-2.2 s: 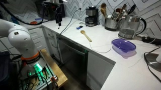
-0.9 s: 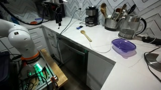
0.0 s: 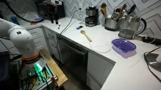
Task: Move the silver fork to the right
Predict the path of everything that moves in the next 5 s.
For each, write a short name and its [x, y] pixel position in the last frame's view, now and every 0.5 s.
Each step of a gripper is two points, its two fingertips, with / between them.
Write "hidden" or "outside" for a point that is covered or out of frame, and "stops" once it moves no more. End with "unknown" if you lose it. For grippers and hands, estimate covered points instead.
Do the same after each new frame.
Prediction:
gripper: [57, 25]/[53, 24] [54, 23]/[49, 23] [56, 22]/[50, 23] [56, 22]/[50, 22] [56, 22]/[49, 22] [57, 23]/[51, 23] [60, 23]/[54, 23] [61, 23]/[55, 23] [61, 24]/[56, 24] [62, 24]/[57, 25] [61, 25]/[58, 25]

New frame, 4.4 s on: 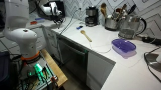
silver fork: [59, 26] [59, 26] [59, 26] [59, 26] [59, 26] [61, 16] [63, 6] hidden hidden hidden hidden
gripper: [62, 24]/[57, 25] [61, 25]/[58, 25] [61, 25]/[58, 25] [60, 25]/[59, 26] [60, 25]/[59, 26] [61, 17]/[60, 17] [66, 4]/[65, 4] outside outside outside outside

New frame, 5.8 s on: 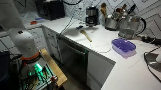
silver fork: hidden [98, 12] [98, 12] [98, 12] [99, 18] [101, 26] [102, 32] [104, 36] [106, 39] [106, 40] [106, 40]
gripper: outside [103, 5]/[102, 6] [106, 8]/[104, 9] [105, 6]/[103, 7] [106, 13]/[104, 13] [108, 27]/[106, 27] [109, 32]/[107, 32] [111, 36]/[109, 35] [112, 40]/[110, 39] [112, 41]/[110, 40] [112, 37]/[108, 35]

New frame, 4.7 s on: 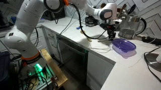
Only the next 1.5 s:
gripper: [112, 41]/[110, 39] [110, 34]/[106, 32] [104, 23]/[99, 22] [104, 21]/[98, 21]

